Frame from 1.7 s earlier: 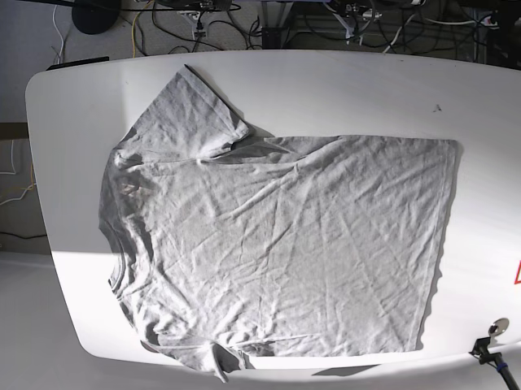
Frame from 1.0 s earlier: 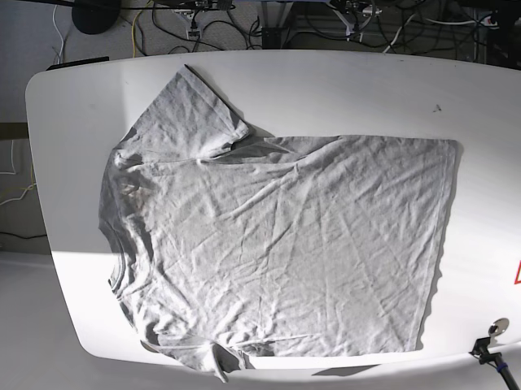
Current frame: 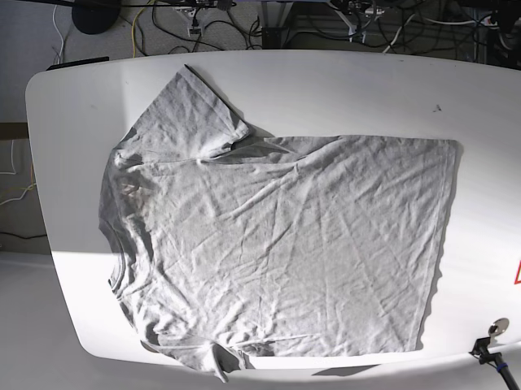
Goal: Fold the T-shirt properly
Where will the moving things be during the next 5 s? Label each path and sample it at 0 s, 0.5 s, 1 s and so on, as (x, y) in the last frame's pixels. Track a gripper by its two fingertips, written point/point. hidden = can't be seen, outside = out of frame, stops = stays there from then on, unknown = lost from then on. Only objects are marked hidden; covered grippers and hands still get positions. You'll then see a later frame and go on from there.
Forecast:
robot's left gripper: (352, 14)/(352, 13) (354, 14)/(353, 14) (354, 14)/(353, 14) (359, 8)/(358, 8) (359, 9)/(358, 8) (360, 8)/(359, 8) outside outside outside (410, 9)/(409, 9) (416, 57)/(415, 57)
robot's right gripper: (201, 5)/(200, 4) (203, 3)/(202, 3) (203, 6)/(202, 6) (197, 4)/(197, 4) (196, 1)/(195, 1) outside outside outside outside outside (192, 34)/(191, 34)

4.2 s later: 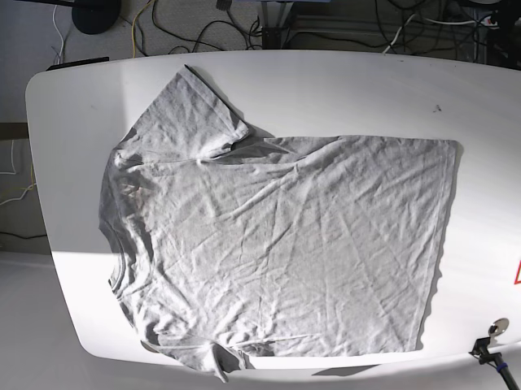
robot's left gripper: outside (414, 29)/(413, 28) (429, 75)/(428, 75) (457, 105)/(433, 105) (475, 133)/(452, 133) (479, 136)/(456, 137) (479, 135)/(456, 136) (479, 135)/(455, 136) (479, 136)/(456, 137) (474, 148)/(451, 151) (479, 146)/(460, 151)
robot's right gripper: outside (195, 3)/(194, 3) (175, 55)/(174, 55) (177, 89)/(155, 84) (175, 104)/(161, 92) (185, 86)/(174, 72) (193, 86)/(182, 71) (194, 97)/(183, 83) (190, 86)/(190, 85) stops

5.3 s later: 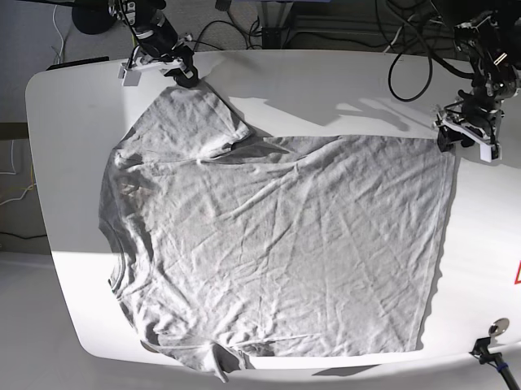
gray T-shirt: (267, 232) (267, 232) (267, 232) (267, 232) (268, 232) (273, 230) (279, 229) (283, 232) (286, 242) (287, 246) (287, 248)
robot's left gripper: (465, 148)/(446, 152) (457, 151)/(438, 155) (446, 160)/(427, 162) (439, 159)/(438, 159) (440, 146)/(439, 146) (455, 116)/(455, 116) (456, 156)/(455, 156) (457, 181)/(457, 181) (460, 200)/(459, 200) (467, 206)/(466, 206) (468, 211)/(467, 212)
robot's right gripper: (191, 89)/(190, 88) (191, 88)/(191, 88) (192, 88)/(192, 88) (192, 89)/(192, 88) (191, 82)/(191, 82) (193, 60)/(192, 59) (185, 126)/(185, 126) (180, 184)/(180, 184) (167, 228)/(166, 227) (164, 236)/(164, 236) (164, 242)/(164, 241)

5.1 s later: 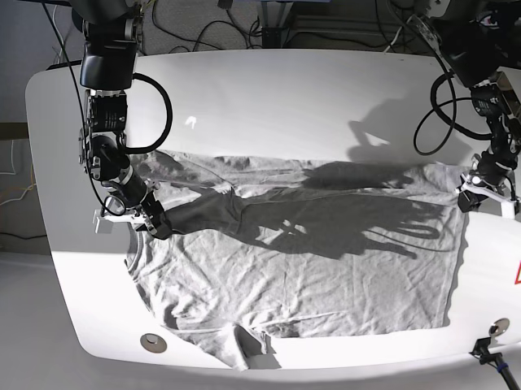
gray T-shirt: (287, 249) (289, 248) (289, 248) (289, 248) (289, 248) (289, 248) (289, 247) (289, 242) (289, 206) (289, 167) (291, 161)
robot's left gripper: (473, 212)/(470, 213) (514, 208)/(484, 217) (491, 205)/(453, 198) (480, 192)/(442, 180) (496, 191)/(460, 185) (491, 187)/(458, 186) (468, 196)/(437, 195) (453, 184)/(452, 184) (455, 133)/(454, 133) (464, 93)/(462, 92) (478, 98)/(460, 92)
robot's right gripper: (165, 241)/(163, 234) (166, 244)/(150, 224) (158, 175)/(122, 172) (143, 168)/(110, 164) (136, 164)/(134, 164) (135, 164)/(134, 164) (135, 165)/(134, 164) (136, 163)/(134, 162) (129, 109)/(128, 109) (127, 70)/(125, 71) (127, 73)/(111, 73)

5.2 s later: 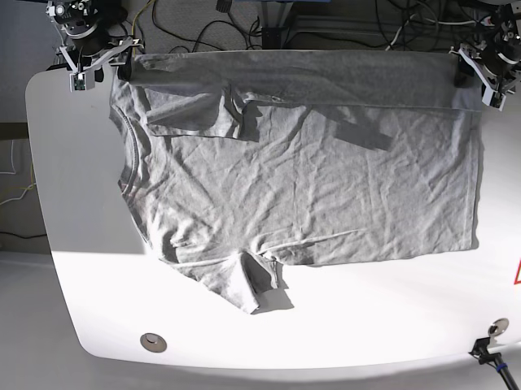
gray T-shirt: (292, 159) (292, 159) (292, 159) (293, 159) (296, 159) (299, 159) (299, 159) (299, 159) (299, 159) (297, 155) (294, 146)
robot's left gripper: (482, 105)/(461, 97) (505, 198)/(482, 190) (478, 233)/(458, 230) (481, 245)/(463, 245) (482, 232)/(464, 232) (492, 231)/(474, 231) (491, 232)/(471, 235) (478, 222)/(458, 224) (453, 225)/(452, 225) (467, 240)/(467, 240) (473, 223)/(472, 223)
robot's right gripper: (125, 84)/(102, 84) (125, 174)/(102, 173) (155, 249)/(132, 249) (154, 268)/(134, 265) (190, 258)/(169, 257) (170, 254)/(169, 254) (172, 252)/(170, 251) (171, 251)/(170, 251) (172, 249)/(171, 249) (164, 255)/(162, 255) (151, 241)/(149, 241)

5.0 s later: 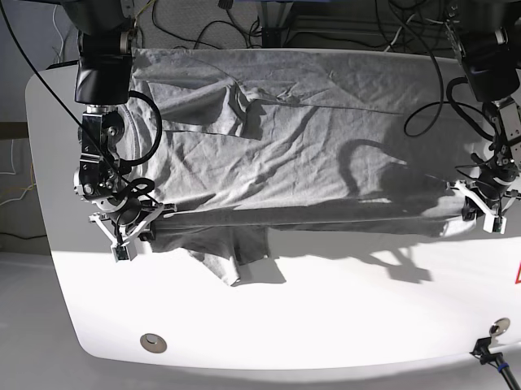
gray T-shirt: (294, 146) (296, 138) (296, 135) (296, 135) (296, 135) (297, 135) (297, 136) (299, 137) stops
robot's left gripper: (473, 223)/(472, 223) (469, 188)/(468, 188) (485, 206)/(460, 200) (485, 216)/(460, 215) (487, 204)/(463, 206) (470, 210)/(465, 210) (470, 212)/(468, 212) (470, 212)/(468, 212) (483, 241)/(480, 241) (493, 220)/(490, 220) (501, 223)/(486, 223)
robot's right gripper: (151, 241)/(149, 241) (157, 197)/(152, 197) (164, 222)/(139, 225) (160, 245)/(136, 245) (160, 237)/(137, 238) (172, 248)/(149, 247) (214, 249)/(191, 250) (214, 248)/(214, 248) (210, 263)/(210, 263) (195, 222)/(195, 222) (194, 211)/(193, 212)

